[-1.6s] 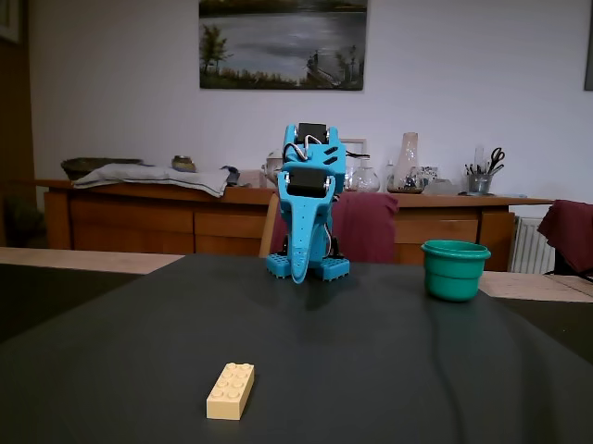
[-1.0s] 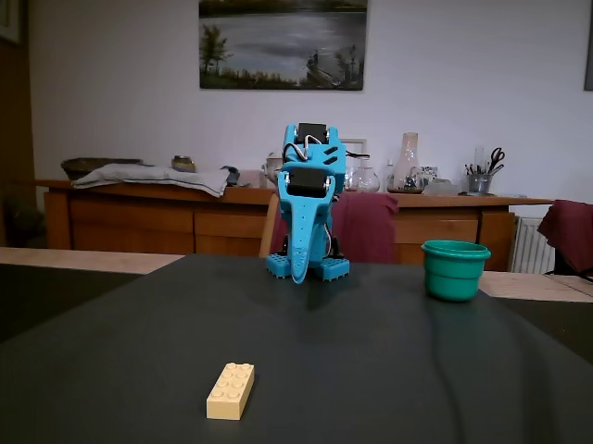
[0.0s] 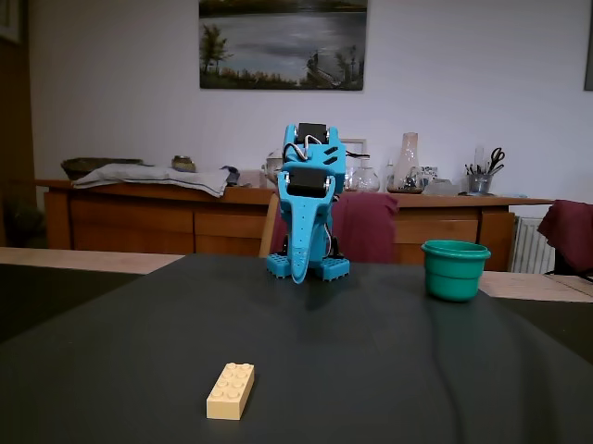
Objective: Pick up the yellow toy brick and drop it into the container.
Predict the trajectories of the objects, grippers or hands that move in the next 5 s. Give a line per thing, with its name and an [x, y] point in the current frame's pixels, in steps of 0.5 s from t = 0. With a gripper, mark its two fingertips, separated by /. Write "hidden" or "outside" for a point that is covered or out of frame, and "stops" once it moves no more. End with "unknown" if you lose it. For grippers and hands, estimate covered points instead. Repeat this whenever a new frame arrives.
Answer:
yellow toy brick: [231, 391] [231, 391] [231, 391] [231, 391] [231, 391] [231, 391] [231, 391] [231, 391] [229, 391] [220, 389] [213, 385]
gripper: [299, 276]/[299, 276] [300, 228]/[300, 228] [303, 231]/[303, 231] [238, 257]/[238, 257] [223, 316]/[223, 316] [231, 336]/[261, 339] [218, 356]/[291, 364] [189, 360]/[260, 371] [167, 421]/[237, 435] [165, 423]/[193, 429] [154, 410]/[195, 419]

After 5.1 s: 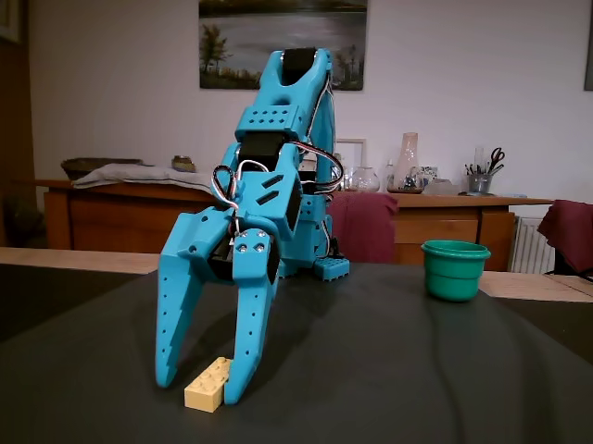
yellow toy brick: [211, 384] [250, 284] [288, 184] [337, 127] [401, 135] [465, 142] [460, 162] [455, 183] [451, 202] hidden hidden
gripper: [161, 397]/[200, 407] [170, 391]/[183, 394] [223, 276]/[237, 273] [382, 85]/[396, 75] [460, 135]/[470, 130] [459, 149]/[467, 145] [444, 180]/[452, 177] [449, 196]/[457, 194] [451, 205]/[460, 203] [450, 209]/[458, 206] [450, 209]/[465, 205]

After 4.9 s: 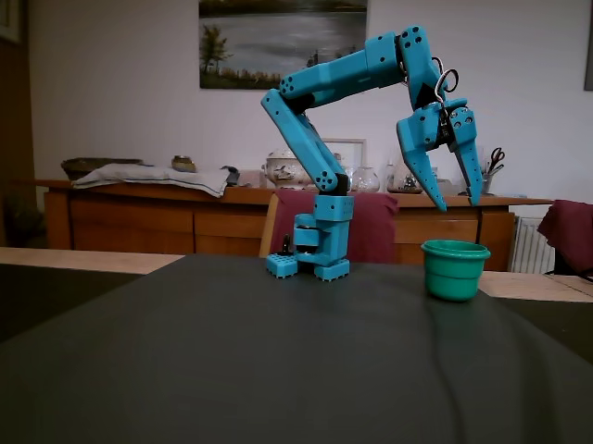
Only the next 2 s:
gripper: [450, 209]/[465, 205] [451, 181]/[451, 181] [337, 43]/[337, 42] [305, 73]/[305, 73] [293, 220]/[293, 220]

